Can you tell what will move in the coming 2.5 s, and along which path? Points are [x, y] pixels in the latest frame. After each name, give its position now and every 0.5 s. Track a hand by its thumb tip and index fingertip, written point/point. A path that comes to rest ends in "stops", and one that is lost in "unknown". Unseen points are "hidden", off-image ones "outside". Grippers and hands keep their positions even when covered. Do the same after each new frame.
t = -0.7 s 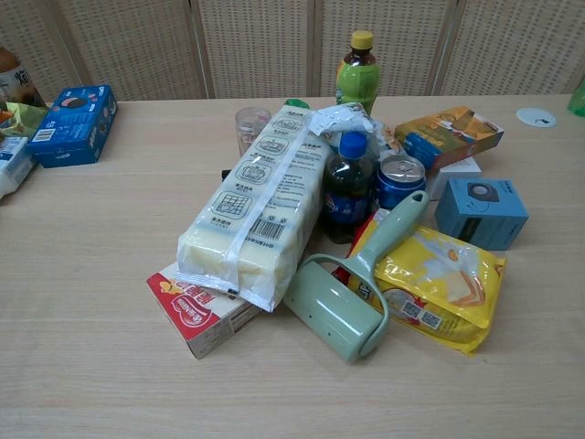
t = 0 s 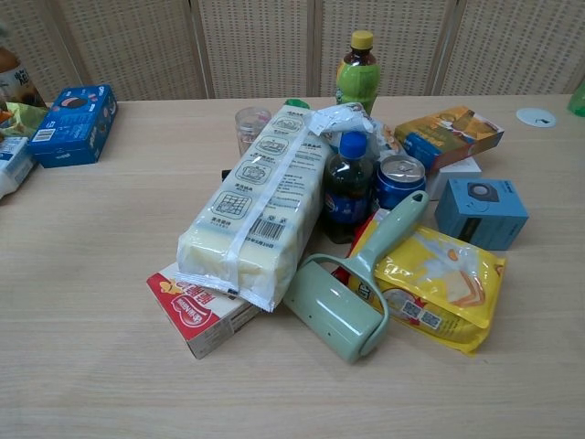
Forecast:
long white pack of cleaning sponges: [260, 205] [260, 205] [262, 206] [266, 207] [266, 177] [264, 134]
green lint roller: [353, 287] [353, 287] [356, 288] [363, 290] [371, 292] [371, 292]
clear plastic cup: [254, 132] [254, 132] [254, 132] [249, 132] [240, 132] hidden
silver-white snack bag: [348, 131] [348, 131] [348, 130] [349, 129] [355, 125] [363, 122]
five-fingered robot hand: outside [95, 167]/[207, 100] [169, 218]/[293, 201] [205, 255]/[320, 258] [197, 237]/[309, 239] [184, 195]/[307, 184]

